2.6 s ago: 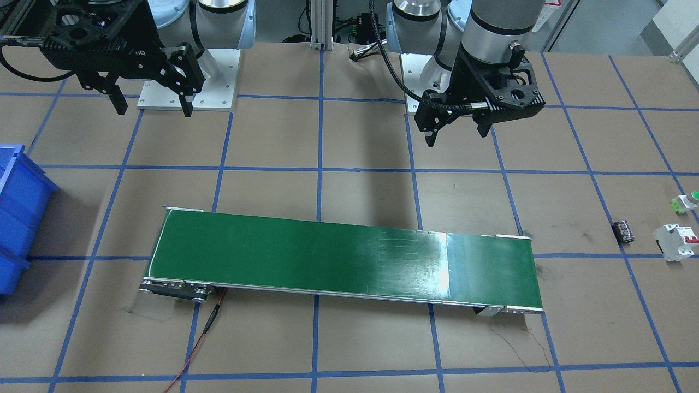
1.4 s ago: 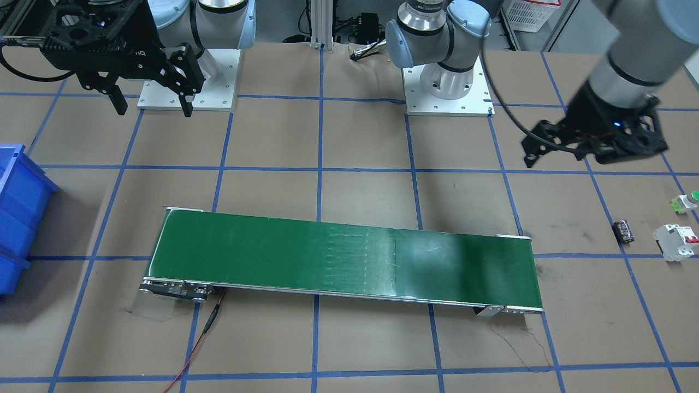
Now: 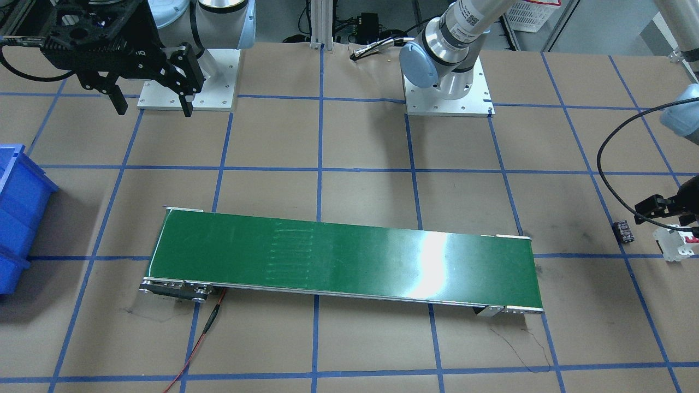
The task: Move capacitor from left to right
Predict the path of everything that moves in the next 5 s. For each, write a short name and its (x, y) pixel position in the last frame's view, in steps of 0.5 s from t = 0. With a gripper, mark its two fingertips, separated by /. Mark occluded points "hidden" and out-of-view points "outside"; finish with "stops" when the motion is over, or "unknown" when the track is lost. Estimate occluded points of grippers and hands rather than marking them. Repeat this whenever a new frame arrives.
small black capacitor: (623, 231) (623, 231) (623, 231) (623, 231) (623, 231) (623, 231) (619, 221) (607, 211) (536, 225) (516, 248) (503, 268)
robot's left gripper: (676, 223)/(636, 222) (663, 235)/(626, 232) (651, 238)/(615, 235) (643, 235)/(610, 233) (633, 236)/(610, 235) (628, 236)/(617, 235) (634, 227)/(621, 226) (615, 213)/(601, 212) (544, 227)/(529, 227) (520, 260)/(505, 260) (512, 271)/(496, 270)

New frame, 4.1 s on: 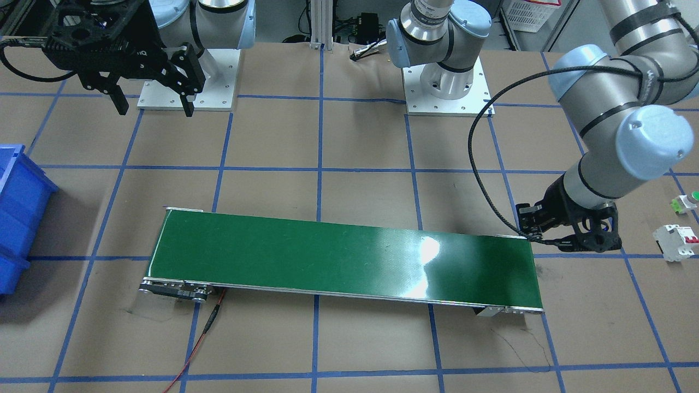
small black capacitor: (529, 226) (514, 250) (503, 268) (503, 269) (492, 269) (472, 267) (453, 265) (432, 263) (411, 262) (390, 260) (370, 259)
robot's left gripper: (539, 229)/(524, 230) (519, 262)/(503, 261) (512, 272)/(496, 271) (513, 275)/(497, 274) (505, 271)/(490, 269) (514, 271)/(479, 269) (518, 238)/(473, 238) (513, 154)/(463, 155) (525, 148)/(471, 149) (524, 144)/(470, 144) (520, 140)/(467, 141)
robot's right gripper: (189, 114)/(129, 112) (189, 114)/(129, 112) (189, 114)/(129, 112) (189, 114)/(129, 112) (189, 114)/(128, 113) (189, 114)/(129, 113) (189, 114)/(128, 112) (189, 114)/(129, 112) (190, 114)/(130, 113) (191, 117)/(131, 115) (201, 163)/(146, 161)

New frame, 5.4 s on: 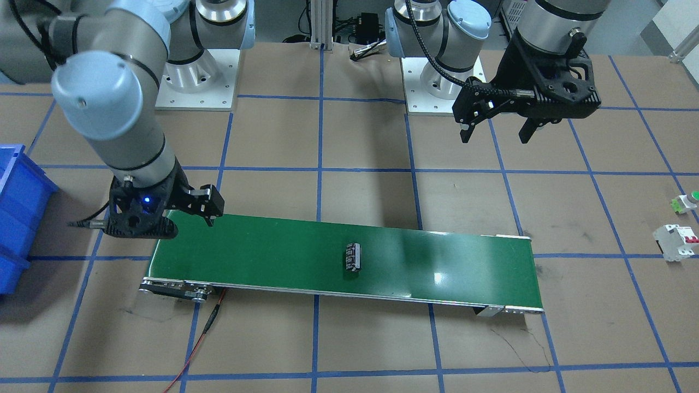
small black capacitor: (353, 258) (333, 256) (313, 254) (293, 253) (270, 250) (248, 249) (224, 248) (200, 246) (176, 243) (152, 239) hidden
robot's right gripper: (210, 215)/(158, 214) (219, 239)/(171, 238) (229, 233)/(185, 233) (238, 234)/(197, 239) (226, 240)/(188, 247) (225, 240)/(187, 248) (226, 241)/(189, 248) (224, 242)/(192, 248) (206, 246)/(191, 249) (167, 246)/(151, 248) (64, 230)/(44, 234)

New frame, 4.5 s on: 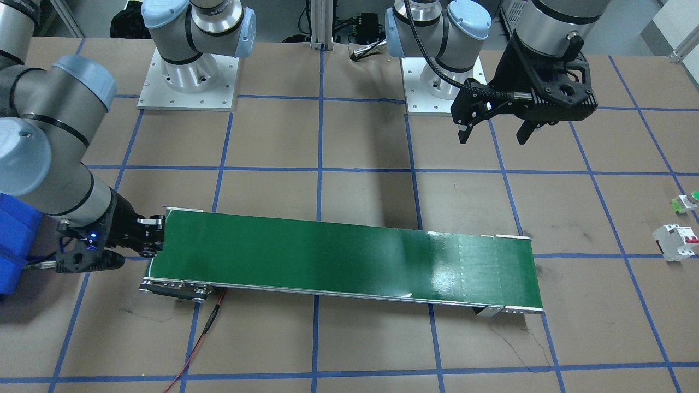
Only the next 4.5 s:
robot's right gripper: (161, 245)/(144, 248) (54, 228)/(33, 232) outside outside outside outside (62, 159)/(0, 175) (164, 123)/(104, 130) (194, 114)/(135, 120) (178, 117)/(117, 118)

